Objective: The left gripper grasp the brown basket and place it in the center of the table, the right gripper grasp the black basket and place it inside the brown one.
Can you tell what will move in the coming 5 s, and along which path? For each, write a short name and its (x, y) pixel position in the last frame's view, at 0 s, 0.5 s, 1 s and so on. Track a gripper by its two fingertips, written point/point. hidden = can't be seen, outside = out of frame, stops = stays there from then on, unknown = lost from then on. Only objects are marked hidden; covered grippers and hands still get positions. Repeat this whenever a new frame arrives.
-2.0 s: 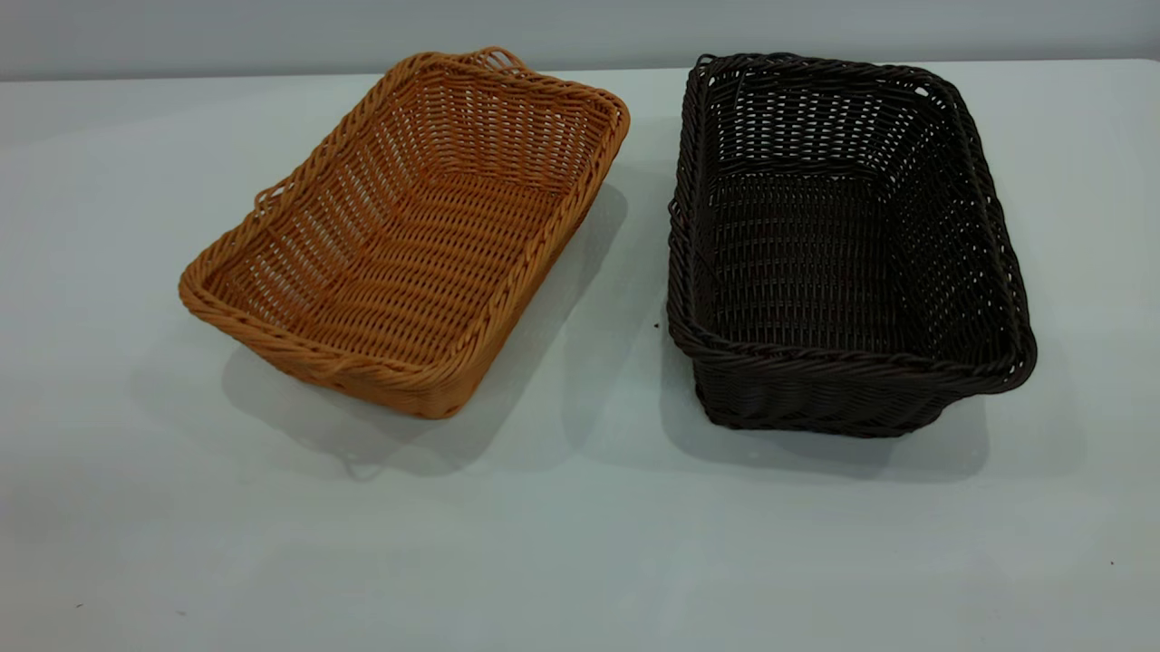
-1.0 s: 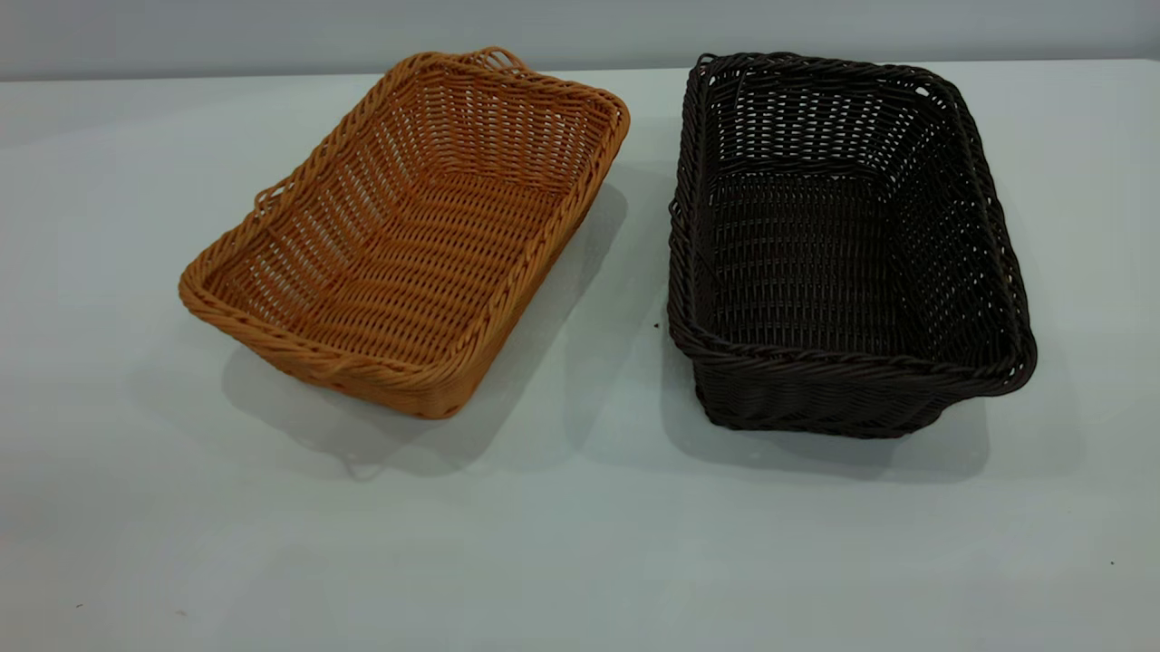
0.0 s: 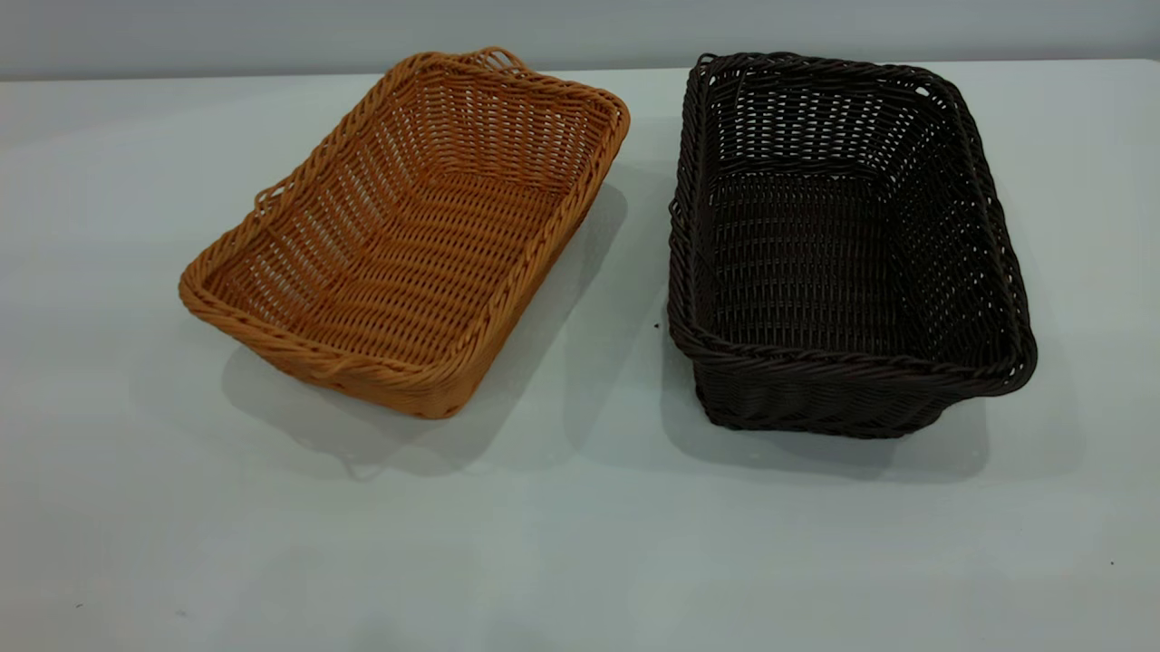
brown wicker basket: (413, 237) (413, 237) (413, 237) (413, 237) (415, 238) (414, 230) (352, 162) (339, 112) (339, 110) (339, 110) (349, 120)
black wicker basket: (841, 244) (841, 244) (841, 244) (841, 244) (841, 244) (841, 244) (841, 244) (841, 244) (842, 244) (828, 247) (870, 184)
robot's left gripper: outside outside (63, 28)/(145, 44) (208, 92)/(272, 112) (279, 173)/(335, 193) (344, 196)/(354, 200) (273, 50)/(282, 53) outside stops
robot's right gripper: outside outside outside outside outside outside (1076, 94)/outside (940, 274)/(1010, 371) (848, 345)/(899, 435) (872, 358)/(911, 420) (925, 358)/(932, 369)

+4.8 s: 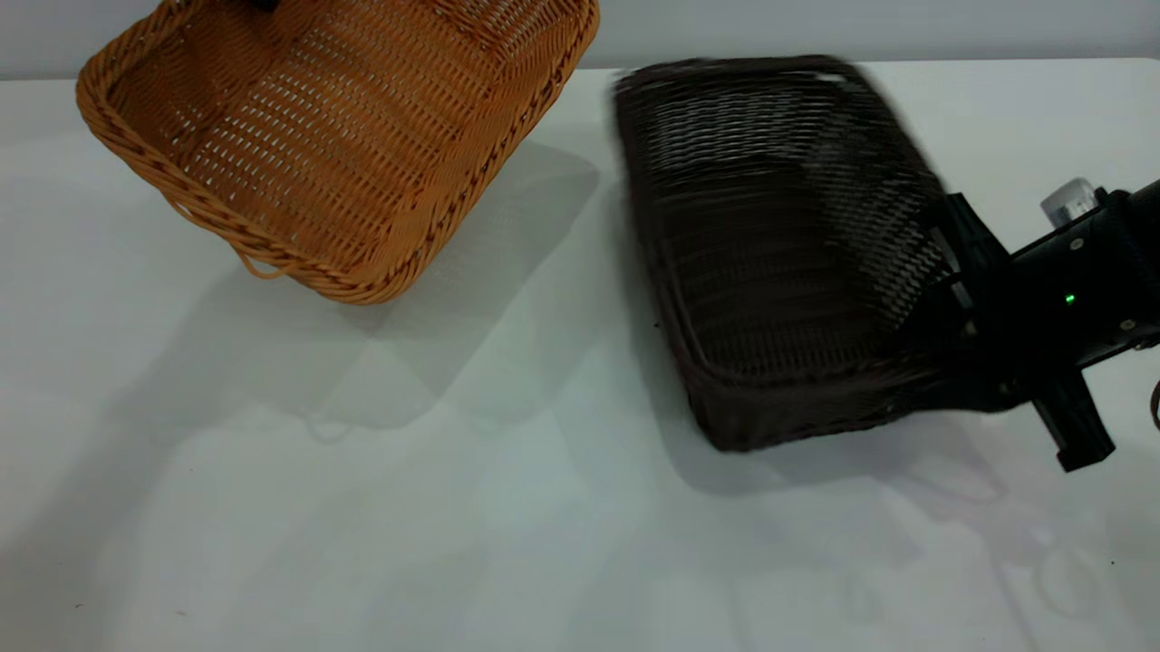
brown wicker basket: (339, 110) (370, 138) (564, 273) (580, 334) (591, 362) stops
black wicker basket: (803, 250) (967, 88) (1029, 22) (1008, 31) (990, 39) (980, 43) (895, 80) (723, 151) (633, 218) (604, 261) (603, 299)
robot's left gripper: outside outside/(312, 2) (526, 137)/(531, 144) (584, 234)/(584, 241) (606, 245)/(607, 253) (622, 203)/(632, 249) (453, 29)/(498, 45) outside outside outside (303, 4)/(352, 6)
robot's right gripper: (882, 390)/(898, 416) (1108, 194)/(1113, 204) outside outside outside outside outside (978, 142)/(987, 151) (895, 202)/(905, 207) (853, 240)/(864, 244) (844, 264)/(864, 272)

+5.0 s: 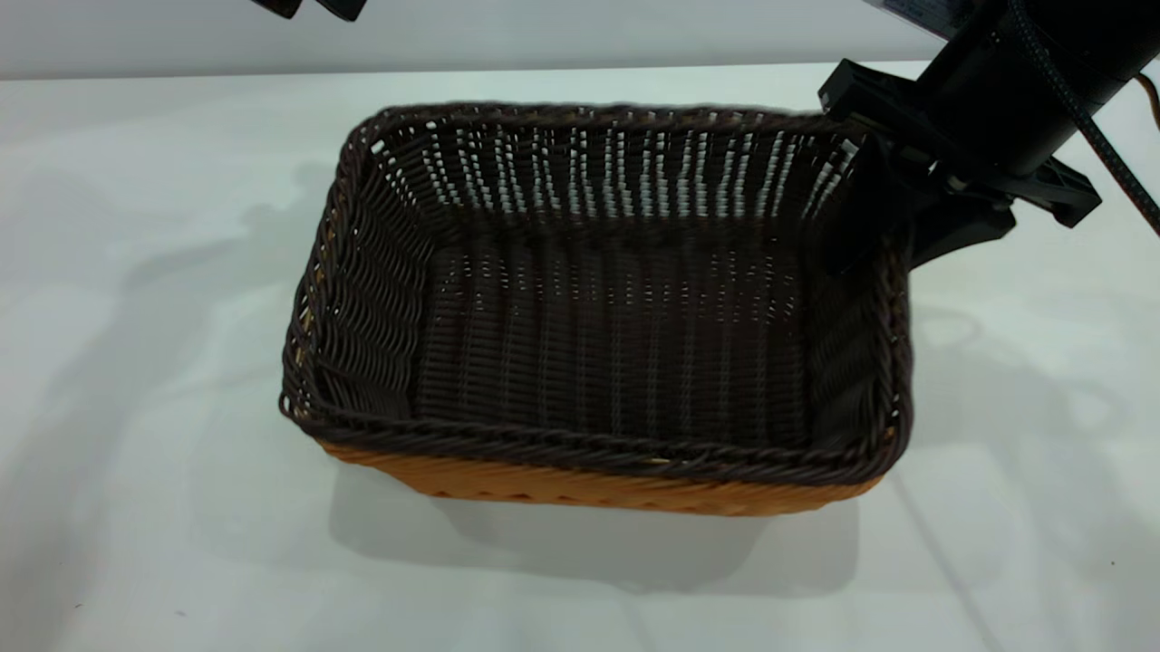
robot's left gripper: (303, 4)/(352, 6) outside outside outside outside outside outside outside outside outside outside
robot's right gripper: (842, 263)/(865, 271) (835, 202)/(912, 227) outside outside outside outside outside outside outside stops

